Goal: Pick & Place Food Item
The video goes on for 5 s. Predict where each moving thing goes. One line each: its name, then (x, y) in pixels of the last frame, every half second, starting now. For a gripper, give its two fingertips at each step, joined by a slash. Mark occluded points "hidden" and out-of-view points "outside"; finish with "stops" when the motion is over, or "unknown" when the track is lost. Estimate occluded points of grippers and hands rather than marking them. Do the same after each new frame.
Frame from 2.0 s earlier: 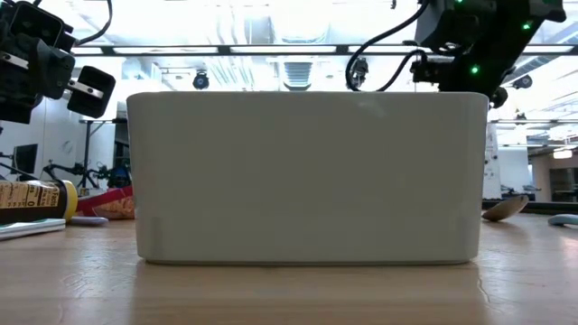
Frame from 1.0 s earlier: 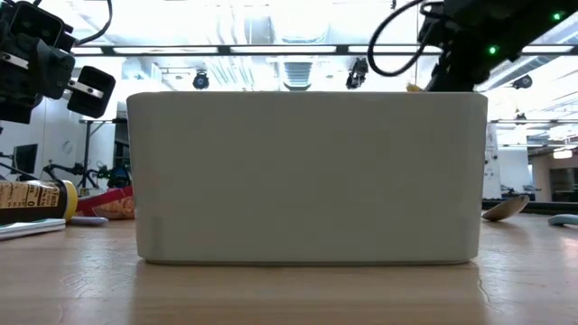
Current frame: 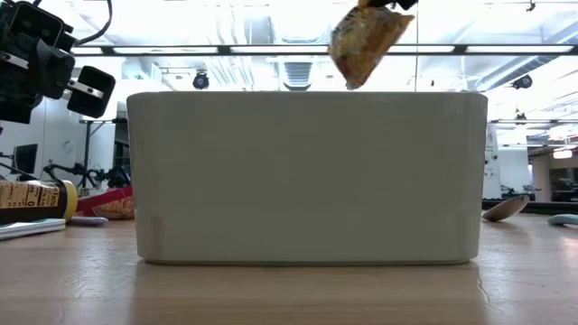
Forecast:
yellow snack bag: (366, 44) (309, 53) (305, 93) hidden hidden hidden hidden hidden hidden hidden hidden
robot's right gripper: (370, 5)/(370, 5) (318, 24)/(318, 24) (314, 63)/(314, 63) (325, 93)/(325, 93) (322, 89)/(326, 90) (318, 65)/(324, 73) (355, 45)/(356, 55) (399, 55)/(398, 67) (411, 56)/(409, 68) stops

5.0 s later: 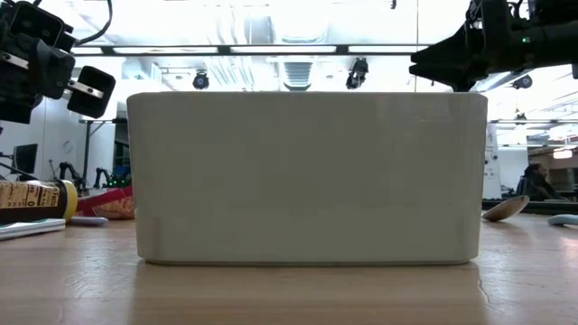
robot's left gripper: (31, 42)/outside (31, 42)/outside (33, 42)/outside (114, 62)/(97, 48) (130, 96)/(129, 81) (130, 123)/(136, 111) (126, 138)/(138, 129) (120, 153)/(137, 147) (115, 171)/(160, 160) (114, 180)/(155, 174) (108, 203)/(148, 198)

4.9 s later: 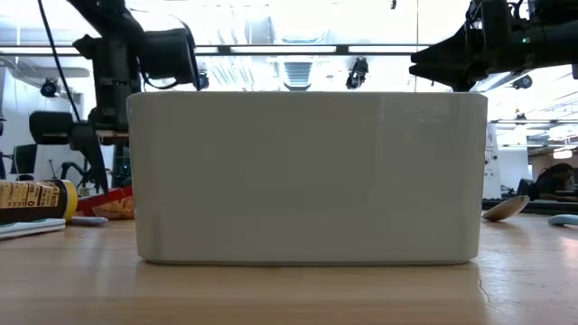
red snack bag: (123, 203) (124, 204) (126, 204) (132, 202) (161, 191) hidden (229, 93) hidden hidden hidden hidden
robot's left gripper: (108, 197)/(149, 192) (108, 216)/(147, 212) (123, 214)/(142, 212) (143, 211)/(143, 211) (180, 171)/(180, 171) (201, 112)/(201, 112) (237, 64)/(237, 64) (265, 98)/(265, 98) (266, 122)/(266, 122) (262, 125)/(271, 119) (259, 114)/(277, 100)

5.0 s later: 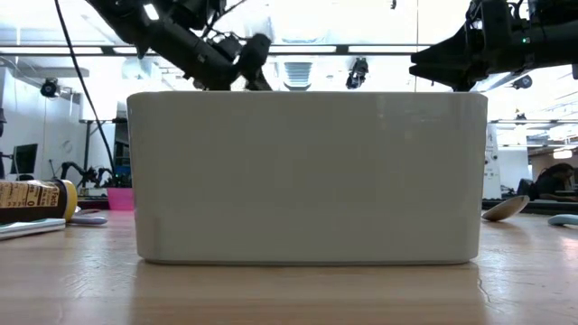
robot's left gripper: (259, 114)/(277, 100) (259, 95)/(276, 78) (260, 100)/(276, 83) (261, 72)/(272, 57) (237, 64)/(247, 49) (196, 83)/(199, 66) (188, 84)/(188, 65) (184, 93)/(188, 68) (167, 108)/(177, 83) (136, 113)/(155, 84) (88, 105)/(110, 93)

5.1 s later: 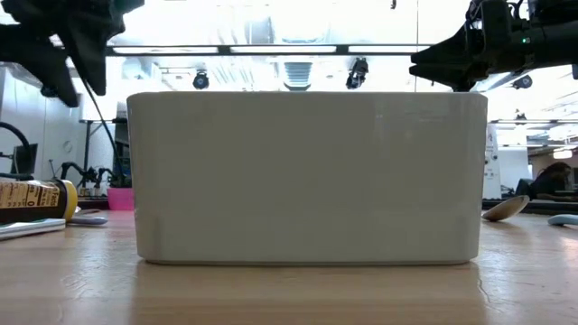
dark jar with yellow lid: (23, 203) (23, 203) (23, 203) (23, 203) (23, 203) (26, 202) (28, 199) (61, 149) (150, 71) (215, 51) hidden
robot's left gripper: (79, 108)/(103, 97) (56, 123)/(97, 110) (27, 147)/(61, 144) (27, 187)/(56, 187) (24, 215)/(53, 215) (33, 215)/(48, 214) (37, 214)/(51, 213) (86, 163)/(99, 157) (182, 72)/(190, 63) (237, 44)/(243, 34) (275, 103)/(280, 97)

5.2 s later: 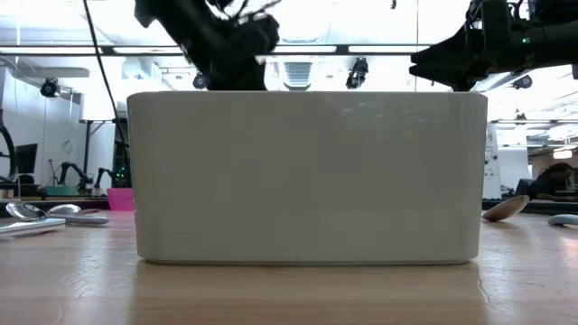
robot's left gripper: (274, 131)/(278, 128) (265, 159)/(270, 159) (265, 159)/(270, 159) (264, 160)/(270, 160) (263, 154)/(271, 151) (268, 140)/(277, 132) (249, 76)/(248, 51) (175, 84)/(174, 54) (105, 112)/(116, 75) outside outside

